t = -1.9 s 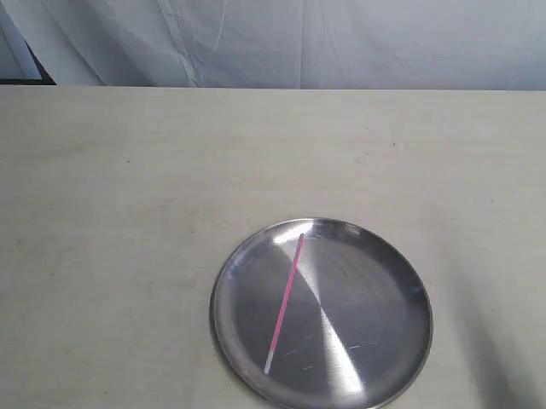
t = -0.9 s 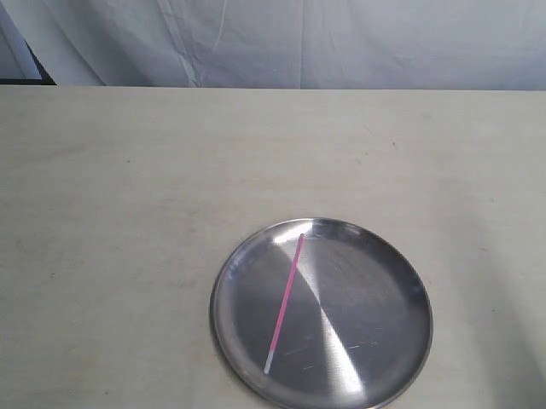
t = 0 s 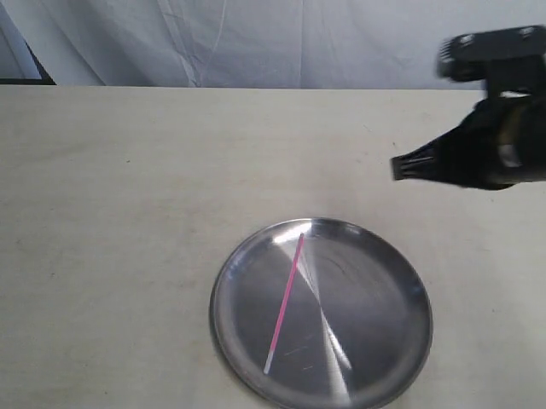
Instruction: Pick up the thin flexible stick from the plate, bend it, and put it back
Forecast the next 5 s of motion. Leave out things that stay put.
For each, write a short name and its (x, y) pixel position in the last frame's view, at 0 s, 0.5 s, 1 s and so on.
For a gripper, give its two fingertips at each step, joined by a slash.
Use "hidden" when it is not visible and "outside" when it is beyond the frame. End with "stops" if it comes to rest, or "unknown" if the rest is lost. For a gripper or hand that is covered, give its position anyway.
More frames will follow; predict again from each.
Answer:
thin pink flexible stick: (284, 303) (284, 303) (284, 303) (312, 305) (332, 282) (340, 305) (323, 306) (260, 306) (155, 294) (55, 309) (12, 330)
robot's left gripper: outside outside outside outside outside outside outside outside outside (1, 236)/outside (14, 255)/(14, 256)
robot's right gripper: (447, 167)/(447, 167) (283, 258)/(290, 256) (269, 301)/(308, 292) (298, 293)/(300, 292) (310, 247)/(312, 246) (330, 324)/(333, 322) (320, 297)/(322, 296) (258, 298)/(260, 296) (131, 280)/(134, 277) (11, 321)/(14, 318) outside

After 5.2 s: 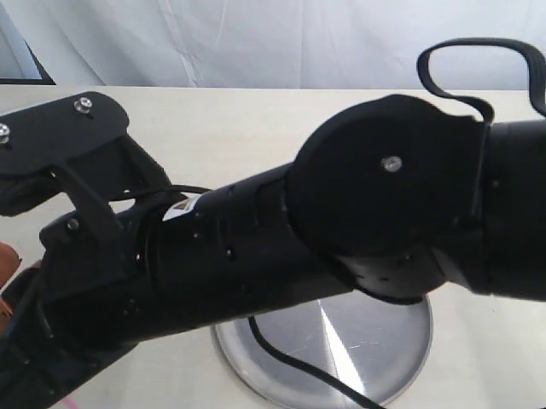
thin pink flexible stick: (9, 332) hidden hidden hidden (76, 317) (59, 293) (39, 344) (43, 371) hidden hidden hidden
robot's left gripper: (19, 260)/(20, 261) (33, 272)/(33, 273) outside outside outside outside outside (9, 263)/(8, 265) (10, 266)/(9, 267) (9, 271)/(8, 272) (7, 253)/(6, 254)
robot's right gripper: outside outside (6, 396)/(63, 310) (48, 355)/(51, 350) (51, 359)/(53, 356) (24, 309)/(27, 307) outside outside outside outside outside

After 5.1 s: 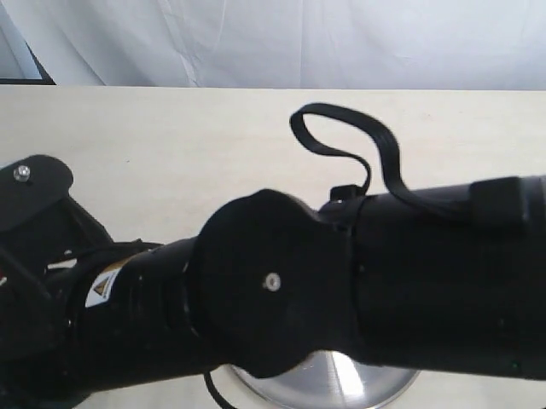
thin pink flexible stick: hidden hidden hidden hidden (43, 344) (58, 222) hidden hidden hidden hidden (38, 296)
robot's left gripper: (4, 249)/(4, 251) outside outside outside outside outside outside outside outside outside outside
robot's right gripper: outside outside outside outside outside (23, 247)/(25, 245) outside outside outside outside/(22, 284) (15, 320)/(18, 317)

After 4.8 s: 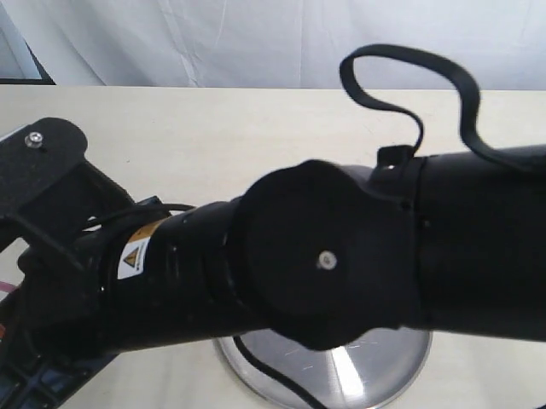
thin pink flexible stick: (38, 297) (38, 295) (70, 311) (85, 335) (111, 326) (154, 266) (232, 234) (315, 238) (353, 252) (342, 275) (331, 298)
robot's right gripper: (9, 321)/(13, 317) (15, 319)/(18, 316) (36, 344)/(38, 341) (55, 399)/(57, 395) (49, 393)/(50, 389) (110, 368)/(112, 365) (285, 278)/(286, 277) (326, 285)/(328, 284) (349, 300)/(350, 299) (328, 316)/(346, 307) (326, 290)/(366, 275)

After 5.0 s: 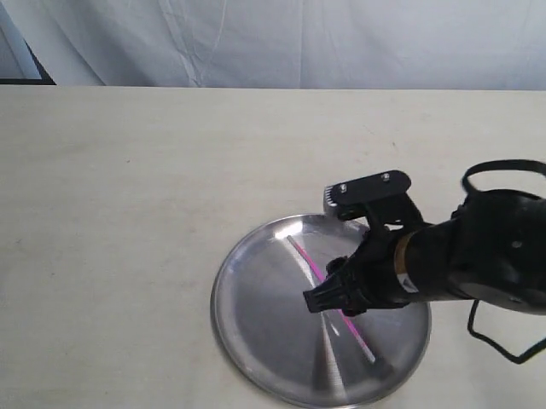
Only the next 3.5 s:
robot's right gripper: (326, 290)/(366, 275) (382, 201)/(382, 200) outside outside stops

